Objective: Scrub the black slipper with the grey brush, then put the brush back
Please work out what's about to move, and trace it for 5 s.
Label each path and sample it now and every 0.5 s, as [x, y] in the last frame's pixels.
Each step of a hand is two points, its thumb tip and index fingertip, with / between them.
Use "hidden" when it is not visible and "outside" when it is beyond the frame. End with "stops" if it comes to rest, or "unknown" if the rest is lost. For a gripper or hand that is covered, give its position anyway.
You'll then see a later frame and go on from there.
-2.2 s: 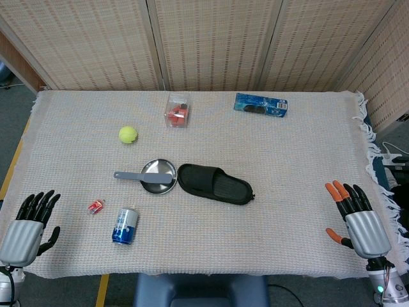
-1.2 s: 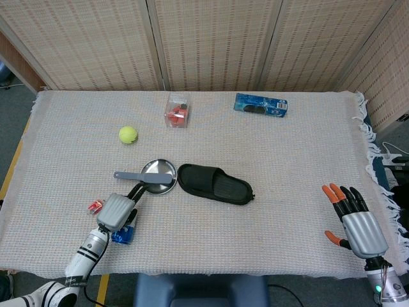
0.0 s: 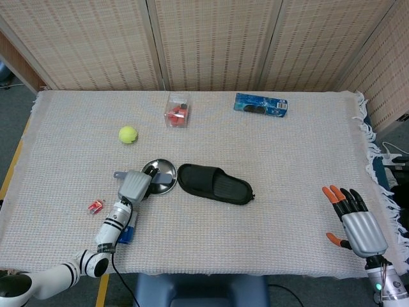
grey brush: [143, 177] [139, 180] [142, 179] [152, 180] [160, 179] [163, 180] [182, 183] [186, 179] [180, 175] [187, 183] [186, 183]
left robot hand: [151, 187]/[158, 169] [146, 189]/[152, 170] [150, 188]/[156, 170] [159, 188]/[165, 171] [168, 187]/[174, 170] [170, 188]/[176, 171] [189, 191]/[194, 176] [192, 188]/[198, 173] [187, 184]/[192, 168] [195, 190]/[200, 174] [197, 191]/[203, 175]
right robot hand: [327, 233]/[323, 187] [327, 235]/[321, 189] [317, 234]/[310, 190] [277, 224]/[261, 193] [245, 217]/[225, 196] [243, 212]/[225, 192] [242, 212]/[224, 193] [242, 213]/[224, 194] [245, 214]/[226, 195] stops

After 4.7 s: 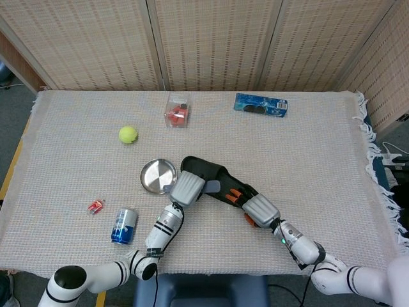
grey brush: [192, 188] [181, 180] [182, 180] [178, 178] [169, 175] [152, 178] [141, 173] [142, 176] [141, 177] [144, 184] [144, 182]
left robot hand: [201, 194]/[206, 178] [195, 189]/[201, 173] [196, 189]/[202, 173] [192, 187]/[198, 172] [183, 184]/[188, 168] [169, 187]/[173, 171] [158, 183]/[161, 166] [160, 184]/[167, 159] [160, 183]/[167, 160] [167, 187]/[173, 167] [170, 189]/[176, 168]
right robot hand: [245, 214]/[226, 196] [247, 214]/[228, 196] [247, 214]/[228, 196] [247, 214]/[229, 196] [247, 213]/[228, 195] [251, 213]/[231, 183] [256, 216]/[236, 184] [260, 214]/[241, 182] stops

